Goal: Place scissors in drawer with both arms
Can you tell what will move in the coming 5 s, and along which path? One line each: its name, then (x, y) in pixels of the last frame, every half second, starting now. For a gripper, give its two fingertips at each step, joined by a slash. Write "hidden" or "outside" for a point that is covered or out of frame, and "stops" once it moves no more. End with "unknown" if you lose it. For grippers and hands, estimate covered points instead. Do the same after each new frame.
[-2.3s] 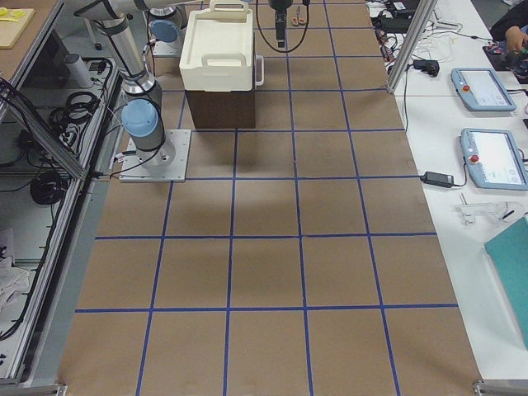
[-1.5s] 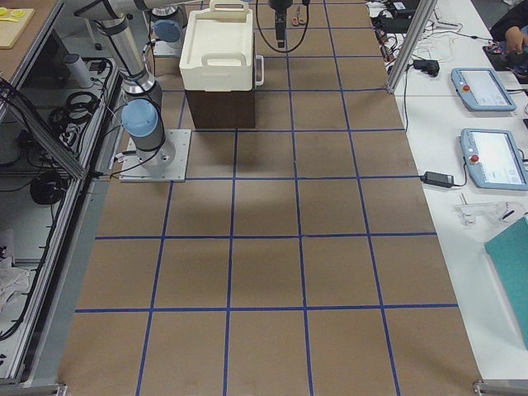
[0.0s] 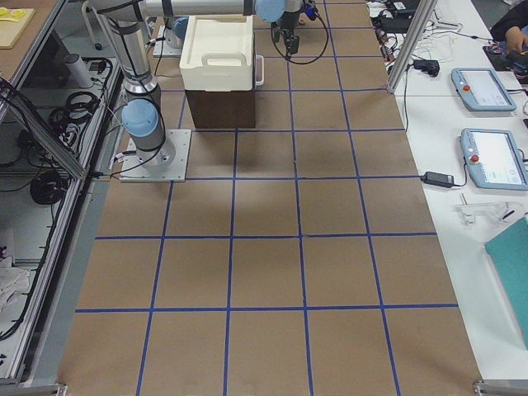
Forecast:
robot's left gripper: outside/(285, 2) (302, 7)/(287, 8) (306, 14)/(292, 14) (304, 17)/(291, 16) (302, 19)/(292, 18) (300, 18)/(295, 18) (299, 16)/(297, 16) (301, 12)/(299, 12) (301, 8)/(298, 7) stops
robot's right gripper: (271, 49)/(289, 61) (269, 58)/(289, 67) (266, 62)/(284, 70) (262, 64)/(280, 71) (260, 66)/(276, 73) (258, 69)/(274, 75) (258, 70)/(272, 76) (257, 71)/(272, 77) (258, 72)/(272, 77) (262, 73)/(275, 77) (269, 75)/(280, 78)

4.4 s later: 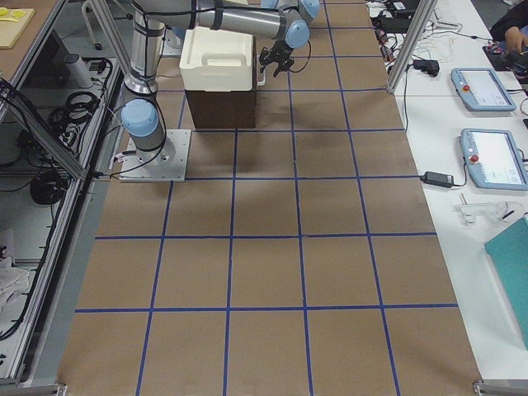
wooden drawer with white handle: (236, 73) (241, 73) (247, 73) (253, 73) (258, 73) (263, 73) (267, 74) (273, 74) (278, 74) stops
robot's right gripper: (261, 73)/(273, 76) (267, 75)/(279, 77) (273, 75)/(285, 77) (280, 74)/(292, 76) (284, 74)/(296, 76) (289, 74)/(301, 75) (293, 74)/(305, 75) (299, 74)/(310, 74) (305, 75)/(316, 74) (310, 74)/(321, 74) (314, 58)/(329, 56)

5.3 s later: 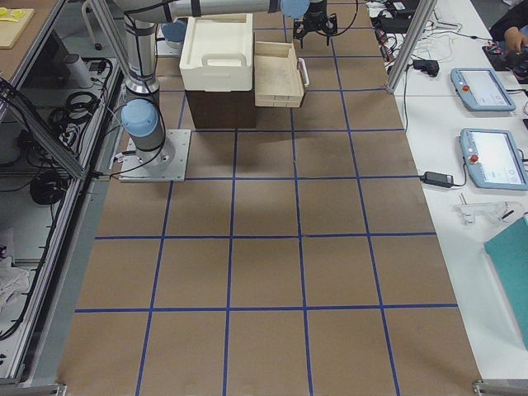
robot's left gripper: (304, 5)/(301, 5) (300, 17)/(297, 17) (288, 30)/(285, 31) (280, 44)/(277, 45) (279, 55)/(277, 56) (280, 60)/(268, 64) (282, 55)/(267, 60) (291, 33)/(276, 39) outside/(284, 4) outside outside
robot's right gripper: (304, 48)/(327, 46) (287, 41)/(311, 43) (287, 35)/(306, 43) (287, 39)/(299, 52) (287, 40)/(292, 56) (287, 38)/(287, 54) stops

